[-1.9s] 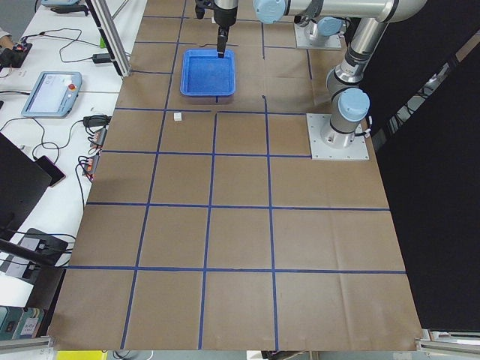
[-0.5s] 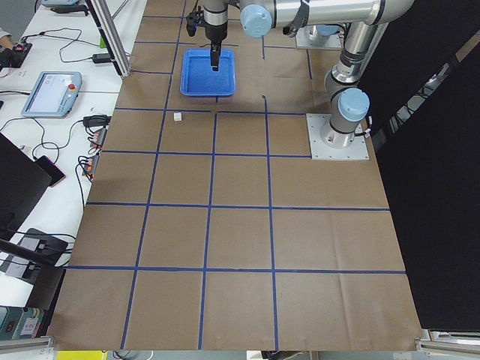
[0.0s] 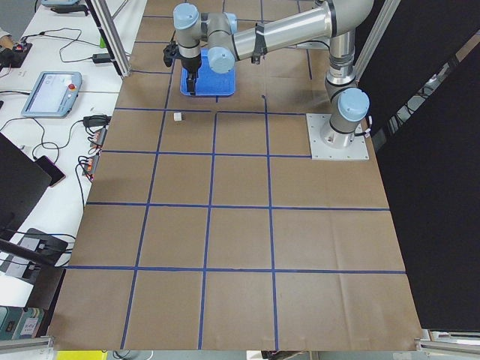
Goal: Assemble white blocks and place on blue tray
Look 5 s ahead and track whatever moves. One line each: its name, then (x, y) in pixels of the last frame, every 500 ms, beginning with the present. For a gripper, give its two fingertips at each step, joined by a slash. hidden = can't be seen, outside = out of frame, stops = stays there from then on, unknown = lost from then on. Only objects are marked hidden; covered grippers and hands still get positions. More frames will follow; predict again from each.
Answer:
white block: (178, 116) (178, 116) (178, 116) (178, 116) (178, 114) (189, 100) (200, 84) (209, 72) (210, 73) stops
robot's left gripper: (194, 94)/(196, 78) (185, 116)/(187, 101) (179, 126)/(180, 111) (178, 124)/(179, 117) (179, 118)/(181, 113) (186, 93)/(192, 90) (200, 75)/(206, 75) (207, 74)/(213, 75) (208, 77)/(216, 77) (202, 71)/(218, 72) (205, 64)/(224, 63)
robot's right gripper: outside outside (216, 8)/(202, 8) (220, 17)/(206, 18) (221, 18)/(208, 19) (217, 20)/(211, 20) (214, 15)/(209, 15) (210, 7)/(204, 7) (215, 10)/(209, 9) (216, 11)/(210, 10) (216, 15)/(210, 15)

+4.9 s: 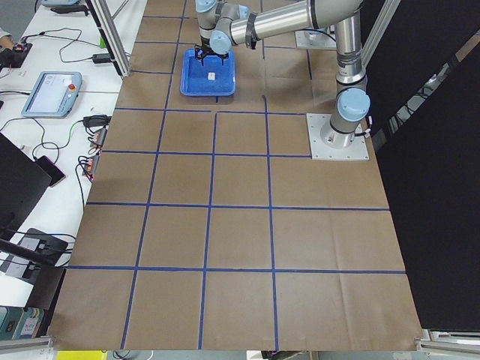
robot's left gripper: (204, 65)/(222, 64) (214, 56)/(233, 53) (217, 52)/(236, 46) (220, 51)/(231, 39) (228, 51)/(227, 37) stops
robot's right gripper: (216, 14)/(210, 14) (214, 29)/(207, 29) (215, 55)/(208, 54) (216, 67)/(210, 66) (217, 70)/(210, 70) stops

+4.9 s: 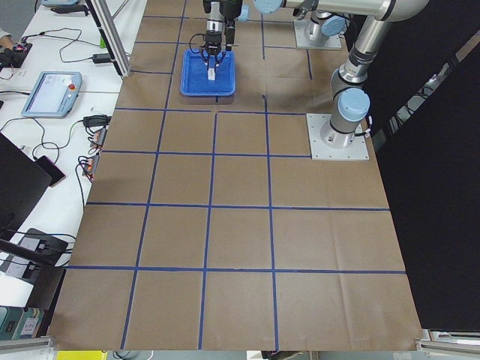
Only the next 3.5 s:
robot's right gripper: (216, 72)/(209, 71) (215, 72)/(209, 71) (217, 72)/(208, 71) (217, 72)/(208, 71) (220, 69)/(204, 66) (220, 53)/(205, 49) (221, 26)/(212, 18) outside

